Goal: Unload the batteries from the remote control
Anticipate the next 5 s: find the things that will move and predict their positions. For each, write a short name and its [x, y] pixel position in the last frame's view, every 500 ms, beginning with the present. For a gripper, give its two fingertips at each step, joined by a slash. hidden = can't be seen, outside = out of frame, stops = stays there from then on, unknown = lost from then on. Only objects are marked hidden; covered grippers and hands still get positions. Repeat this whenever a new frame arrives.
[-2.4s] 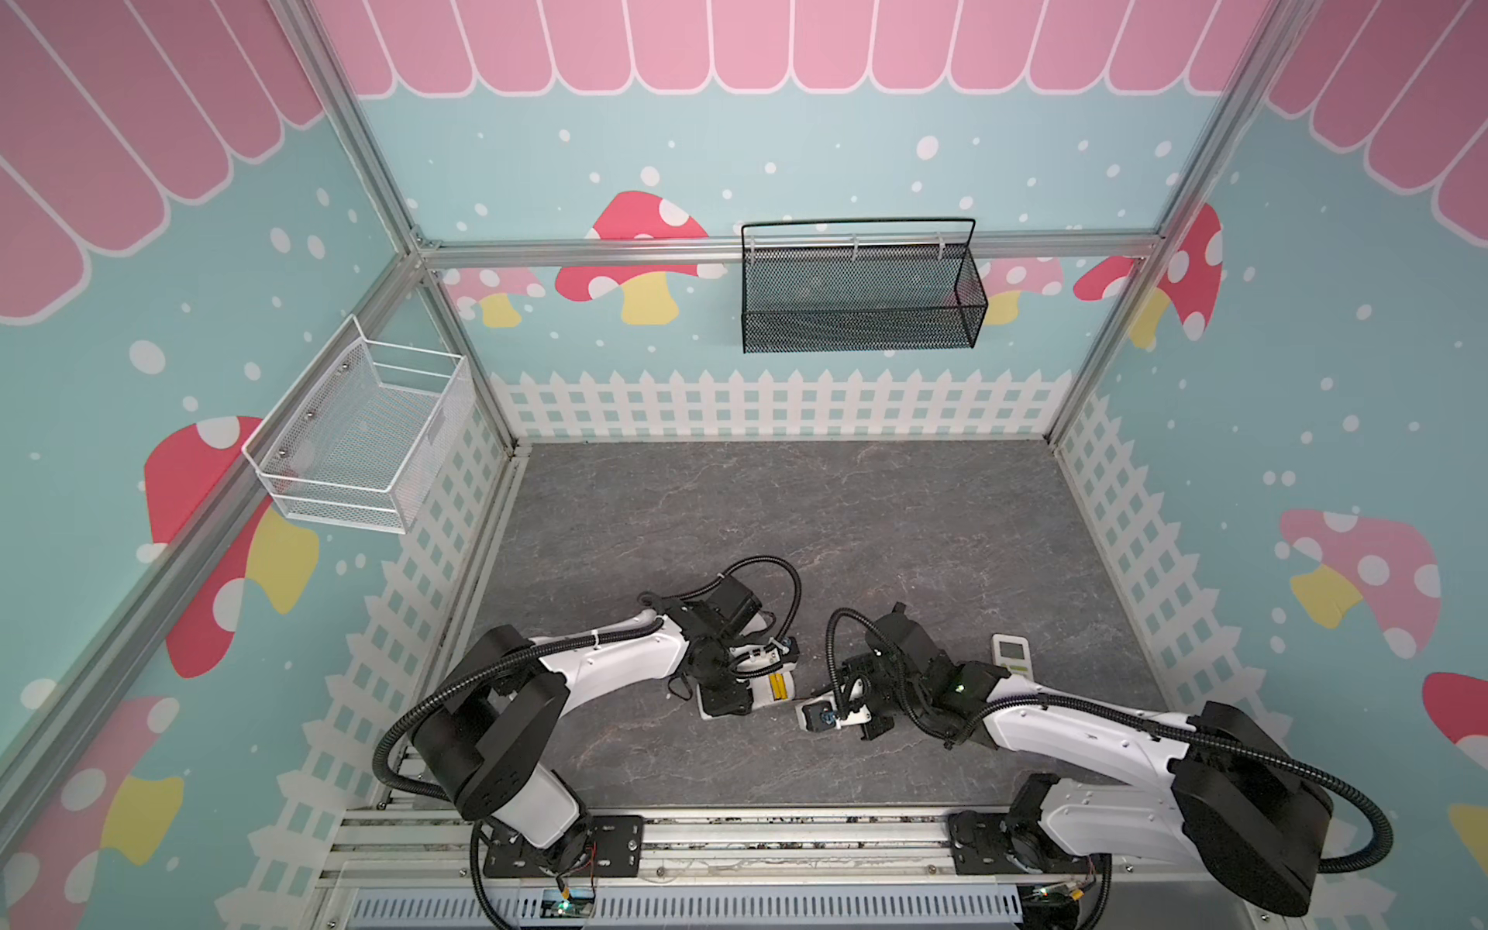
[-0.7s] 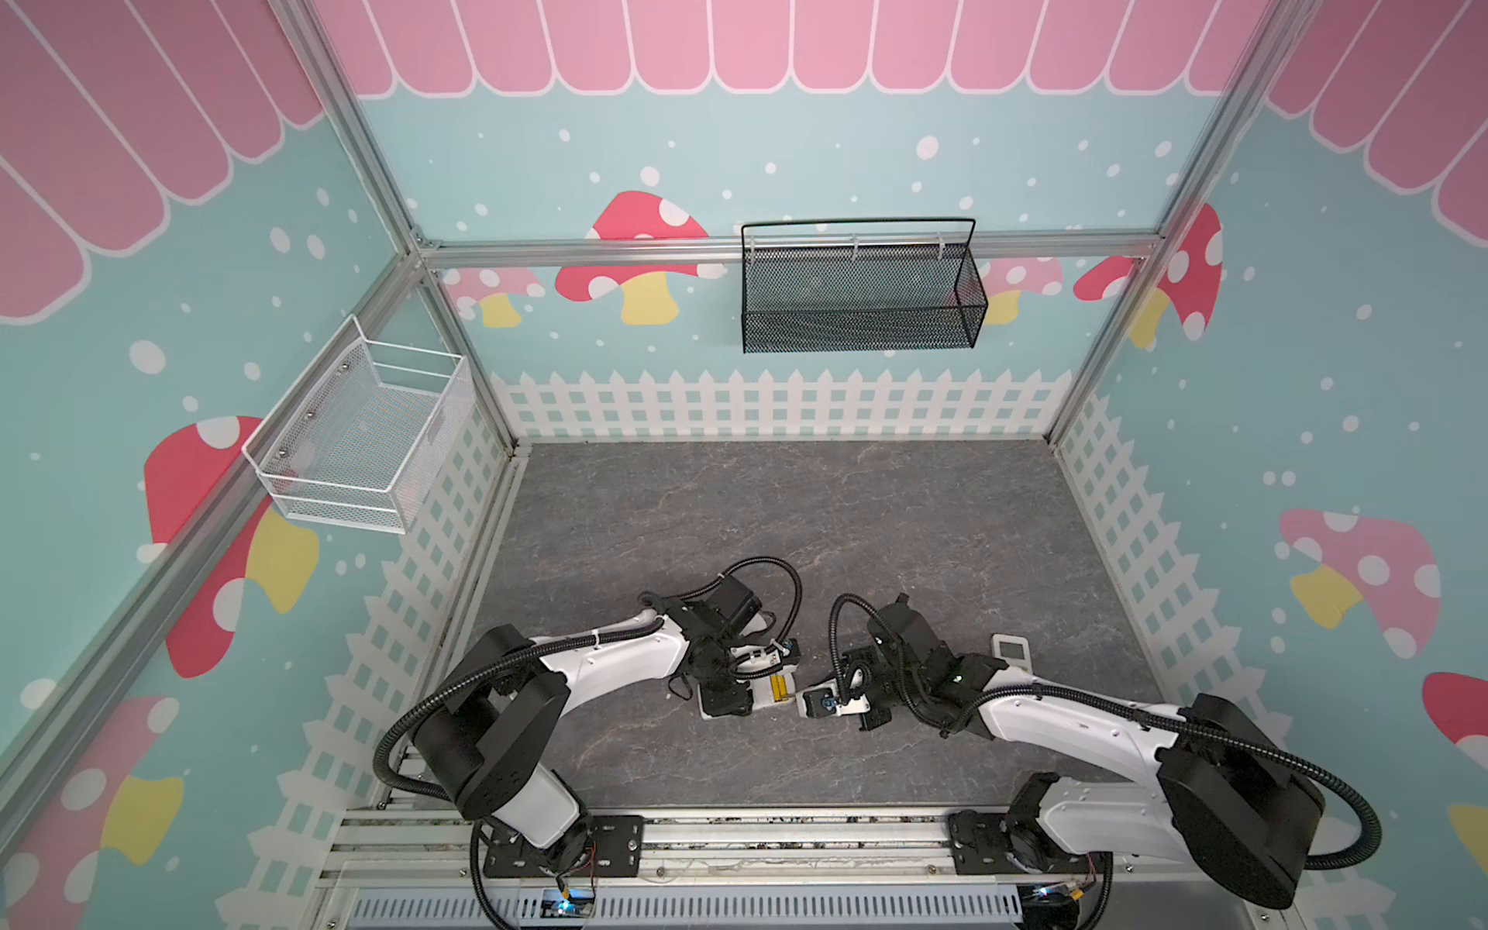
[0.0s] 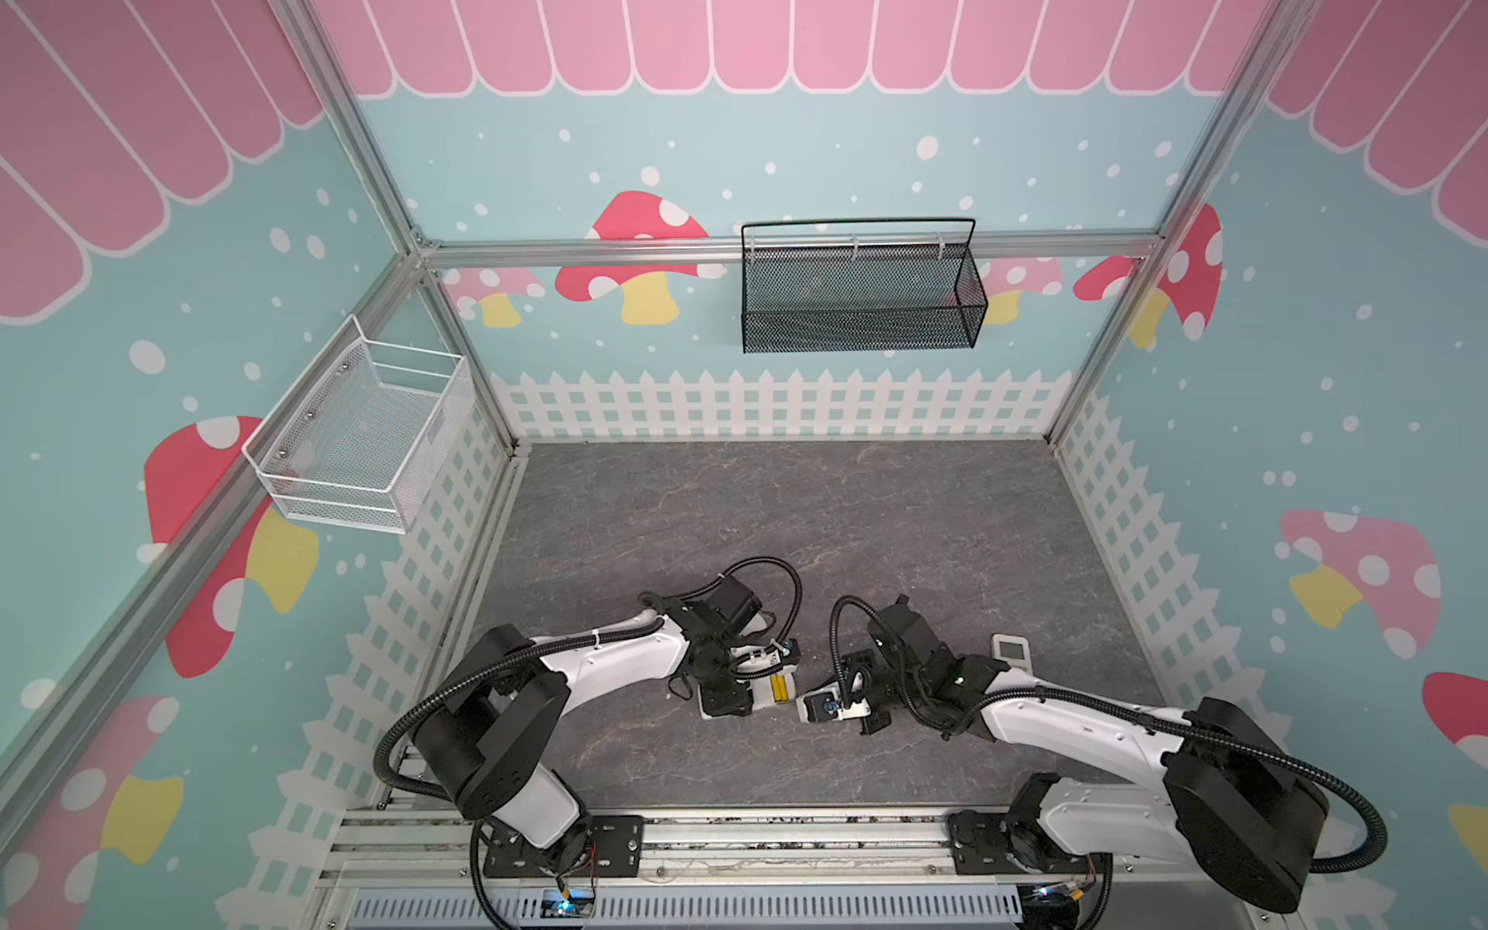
white remote with open battery compartment: [746, 693] [746, 693] [746, 690] [747, 668] [764, 613] [790, 584] [804, 567] [814, 556] [814, 546] [797, 511] [751, 527]
yellow battery: [781, 688] [781, 688] [781, 685] [782, 664] [797, 612] [820, 589] [830, 579] hidden [842, 653] [830, 679] [821, 695]
yellow battery: [774, 688] [774, 688] [774, 685] [777, 664] [792, 612] [816, 589] [828, 575] [839, 565] [839, 556] [828, 514] hidden
thin clear-handled screwdriver: [832, 684] [832, 681] [831, 677] [840, 658] [867, 648] [891, 631] [877, 584] [870, 565] [879, 542] [914, 553] hidden
left gripper: [737, 714]/[730, 674] [737, 714]/[730, 674] [737, 711]/[730, 671] [740, 687]/[737, 647] [757, 632]/[758, 594] [781, 602]/[787, 569] [794, 586]/[802, 554] [802, 574]/[811, 544] [802, 563]/[811, 532] [790, 530]/[793, 495] [740, 546]/[735, 513]
right gripper: [842, 688]/[842, 677] [841, 686]/[841, 674] [838, 682]/[839, 670] [849, 664]/[851, 652] [872, 657]/[876, 645] [888, 646]/[894, 637] [875, 594]/[882, 585] [870, 577]/[877, 567] [874, 551]/[881, 542] [907, 558]/[914, 549] [852, 652]/[859, 643]

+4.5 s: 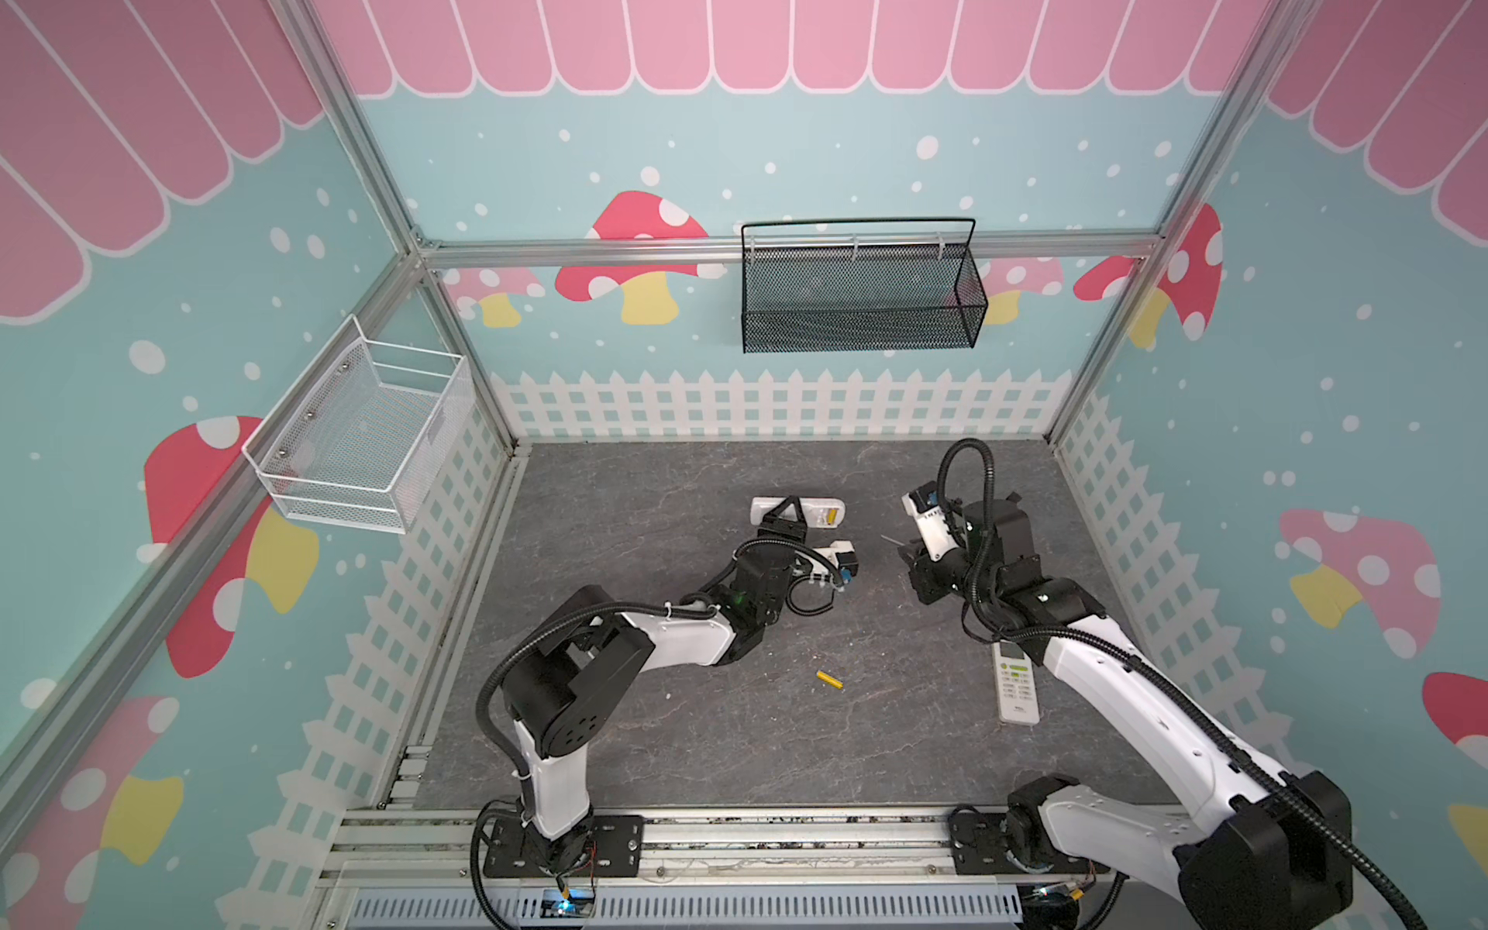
white remote with open battery compartment: [797, 511] [751, 527] [725, 534] [742, 526] [770, 539] [793, 586] [806, 613] stops
yellow battery: [828, 514] hidden hidden hidden [781, 509] hidden hidden hidden [783, 590] stops
thin clear-handled screwdriver: [914, 553] hidden hidden hidden hidden hidden [881, 601] [850, 591] [821, 578] [828, 576] [845, 609]
left gripper: [790, 530]/[793, 495] [740, 546]/[735, 513] [711, 554]/[702, 521] [733, 551]/[719, 519] [771, 565]/[747, 539] [805, 600]/[771, 584] [812, 607]/[783, 594] [778, 572]/[777, 549] [729, 552]/[759, 528] [726, 580]/[766, 579] [739, 585]/[769, 589]
right gripper: [907, 558]/[914, 549] [852, 652]/[859, 643] [822, 709]/[829, 700] [835, 689]/[842, 679] [853, 652]/[861, 644] [876, 627]/[885, 619] [878, 607]/[887, 600] [848, 596]/[856, 588] [816, 583]/[823, 574] [828, 582]/[834, 573] [854, 618]/[858, 608]

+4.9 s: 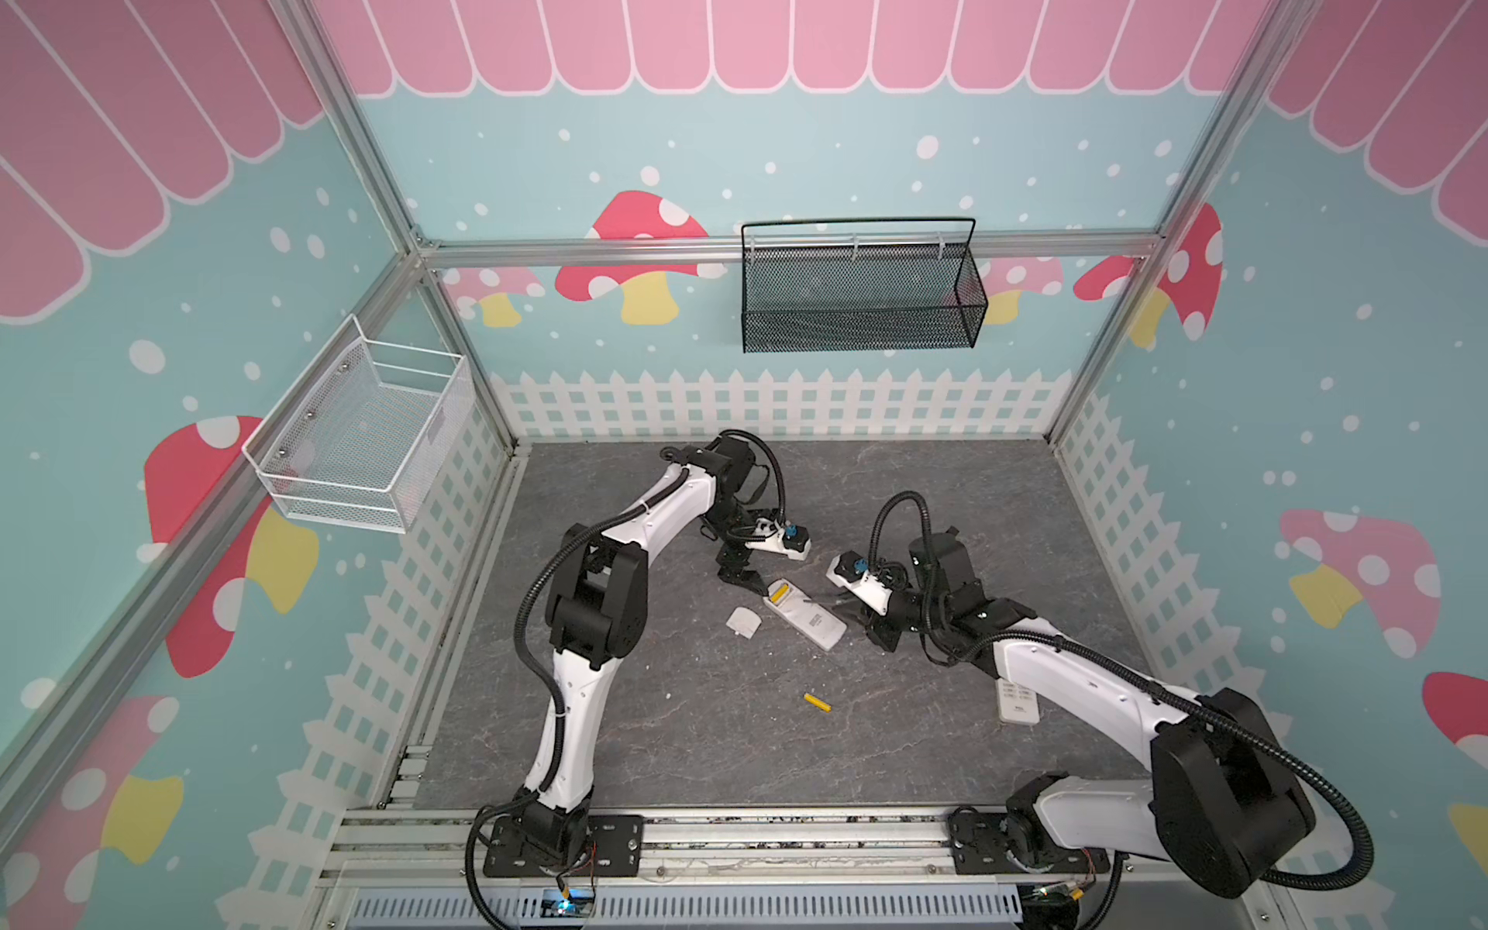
thin clear-handled screwdriver: [846, 607] [843, 613] [832, 611] [823, 610] stops
left gripper: [735, 581]/[767, 591] [749, 596]/[775, 586] [756, 602]/[779, 584] [761, 608]/[781, 586] [761, 607]/[781, 586] [757, 607]/[780, 584] [756, 607]/[777, 584] [756, 607]/[779, 584] [760, 608]/[780, 586] [759, 599]/[774, 583] [765, 591]/[774, 581]
right gripper: [853, 616]/[858, 607] [855, 622]/[859, 612] [846, 621]/[851, 609] [839, 619]/[843, 607] [830, 615]/[835, 603] [822, 614]/[827, 602] stops

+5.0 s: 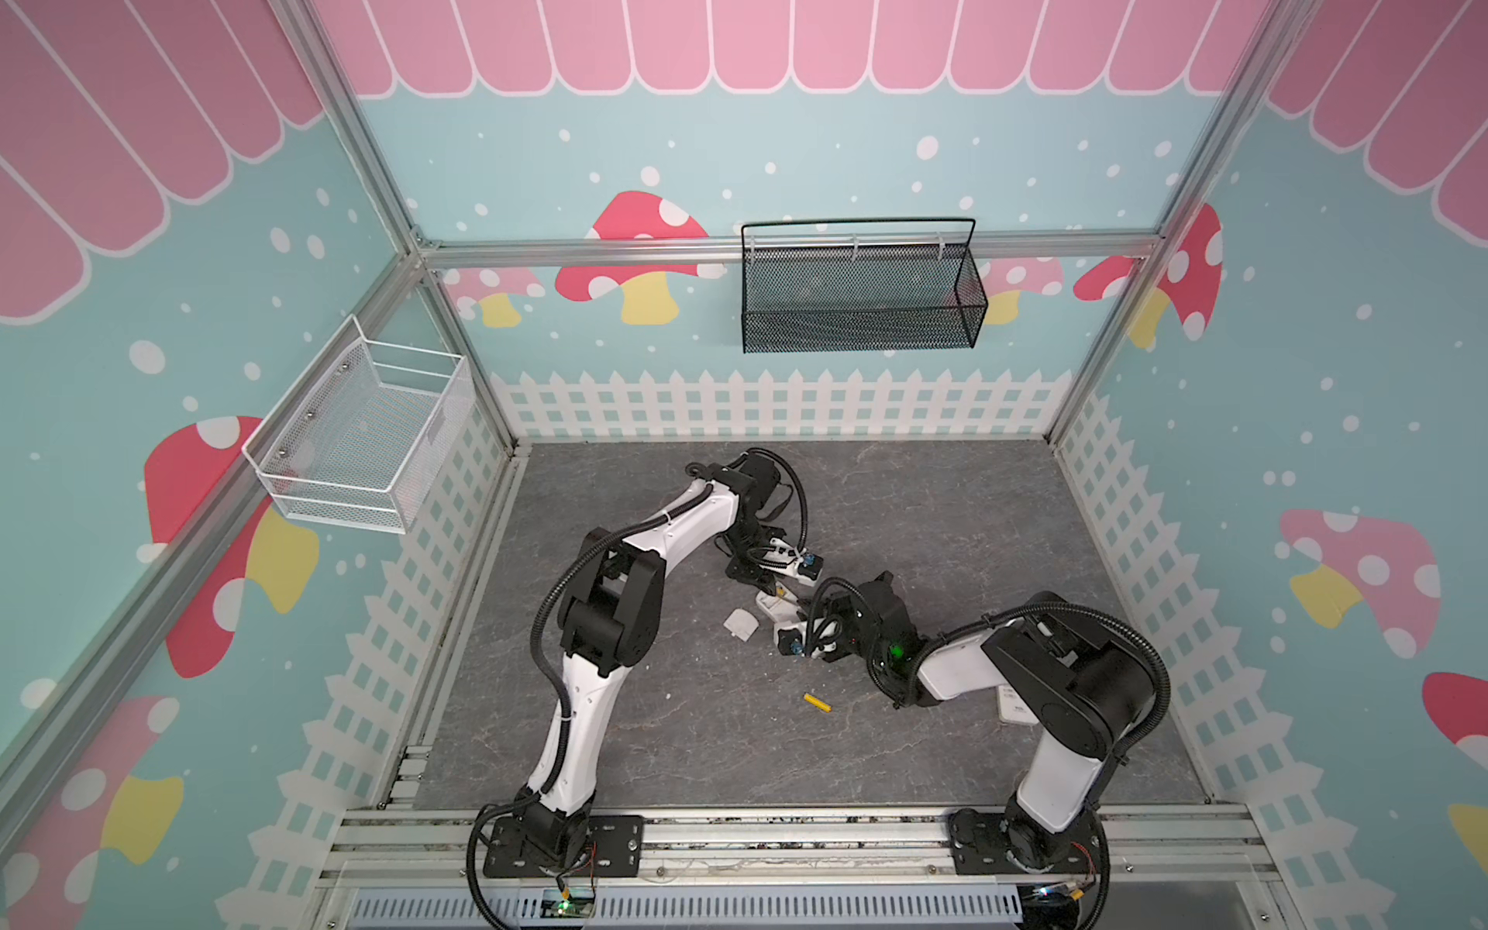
yellow battery: [774, 588] [777, 584] [784, 577] [814, 651] [830, 692] [823, 686] stops
thin clear-handled screwdriver: [814, 607] [818, 600] [839, 581] [884, 574] [912, 574] [915, 585] [911, 593] [909, 597] stops
left gripper: [765, 591]/[774, 581] [765, 585]/[776, 577] [770, 579]/[781, 570] [803, 652]/[813, 642] [820, 692]/[830, 684] [814, 686]/[823, 678] [804, 691]/[814, 681] [781, 650]/[801, 623] [766, 624]/[794, 591] [769, 623]/[797, 597] [771, 609]/[794, 585]
right gripper: [816, 614]/[821, 602] [815, 605]/[819, 593] [830, 584]/[835, 574] [882, 584]/[890, 576] [913, 587]/[923, 581] [912, 597]/[923, 592] [907, 604]/[918, 600] [902, 604]/[916, 600] [897, 592]/[920, 589] [929, 575]/[962, 573] [966, 595]/[1005, 596]

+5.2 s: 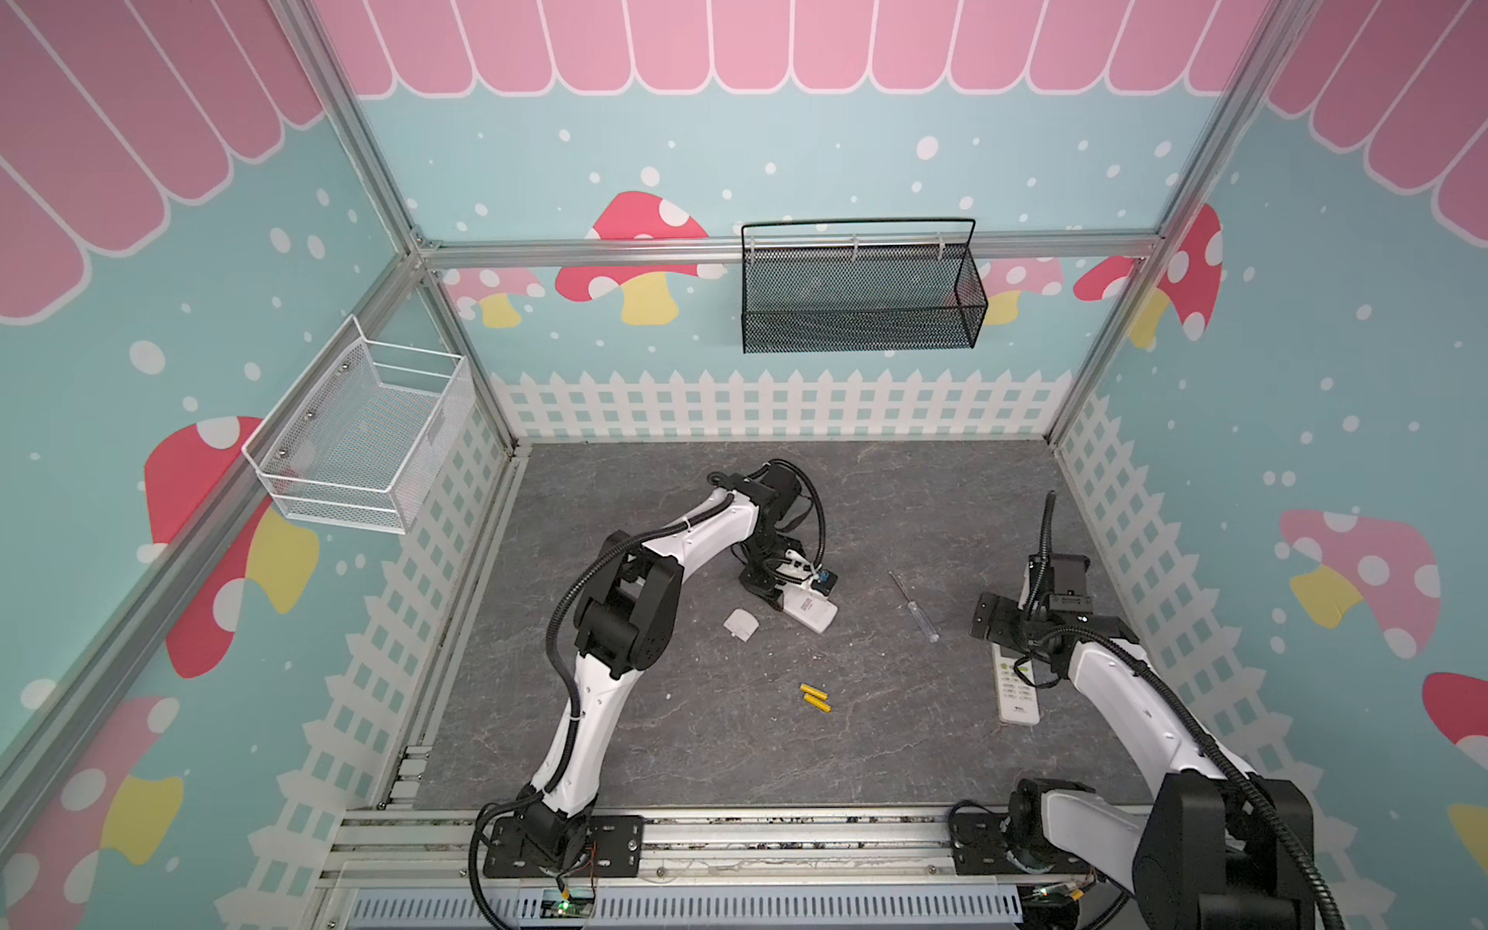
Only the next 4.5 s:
white remote with open battery compartment: [795, 598] [743, 597] [691, 596] [660, 596] stops
white remote with display and buttons: [1016, 679] [1014, 680] [1012, 681] [1009, 676] [1004, 663] [1002, 658] [993, 626] [962, 573] [872, 538] [828, 560]
left gripper: [772, 602]/[793, 579] [725, 608]/[736, 579] [677, 613]/[680, 579] [654, 608]/[659, 574] [669, 587]/[690, 561] [680, 578]/[707, 553] [695, 548]/[725, 522] [720, 514]/[748, 485] [769, 538]/[765, 497] [786, 549]/[814, 511]
right gripper: [979, 604]/[1021, 607] [981, 621]/[1024, 627] [982, 638]/[1028, 648] [983, 643]/[1029, 656] [983, 629]/[1028, 644] [980, 637]/[1025, 653] [972, 621]/[1014, 631] [945, 575]/[983, 577] [864, 555]/[895, 545] [825, 579]/[846, 560]

